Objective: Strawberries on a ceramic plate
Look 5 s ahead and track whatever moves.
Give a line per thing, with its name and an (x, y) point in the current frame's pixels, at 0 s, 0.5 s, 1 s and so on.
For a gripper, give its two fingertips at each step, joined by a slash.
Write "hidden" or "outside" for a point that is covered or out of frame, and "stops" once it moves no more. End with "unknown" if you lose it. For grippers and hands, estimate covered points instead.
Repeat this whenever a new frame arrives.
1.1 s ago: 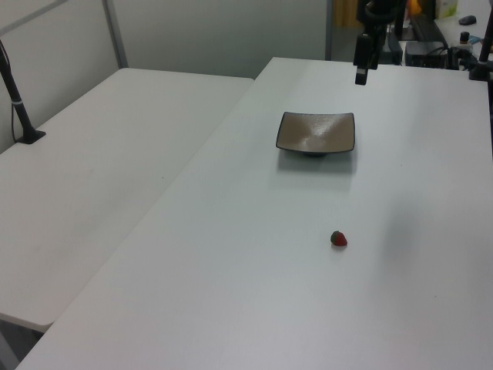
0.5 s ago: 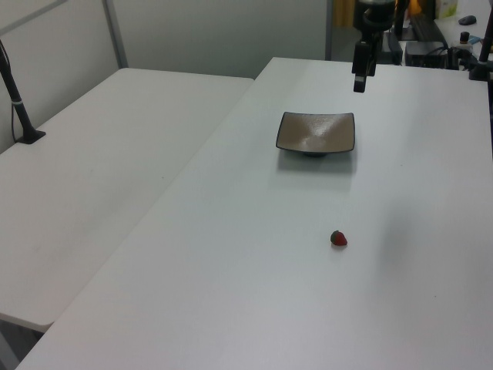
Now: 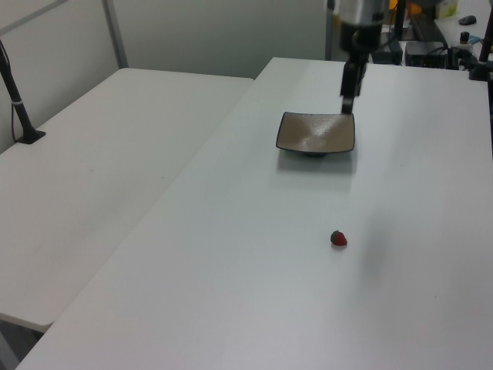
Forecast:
red strawberry: (339, 238) (339, 238) (339, 238) (339, 238) (339, 238) (339, 238) (338, 238) (334, 212) (341, 160) (355, 101) (363, 79)
gripper: (353, 99)/(346, 115) (333, 145)/(329, 165) (334, 172)/(333, 195) (339, 194)/(345, 219) (341, 220)/(348, 247) (337, 225)/(344, 250) (339, 236)/(342, 246) (333, 224)/(336, 233) (340, 149)/(341, 157) (360, 99)/(360, 105) (368, 78)/(369, 83)

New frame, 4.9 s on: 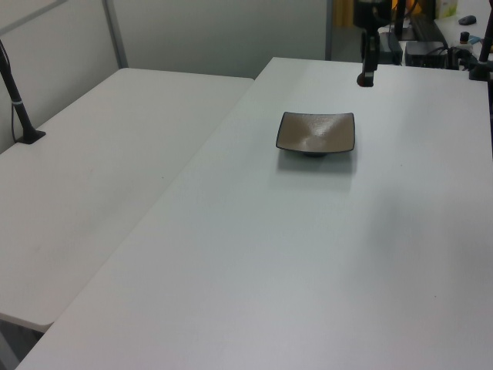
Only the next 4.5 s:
red strawberry: (364, 80) (360, 70) (340, 84) (323, 107) (313, 126) (312, 136) (320, 139) stops
gripper: (367, 80)/(368, 86) (365, 70)/(366, 75) (342, 83)/(342, 88) (326, 107)/(326, 113) (316, 125)/(316, 131) (313, 133)/(313, 140) (313, 122)/(313, 139) (343, 76)/(343, 91) (375, 48)/(370, 62) (373, 60)/(366, 73)

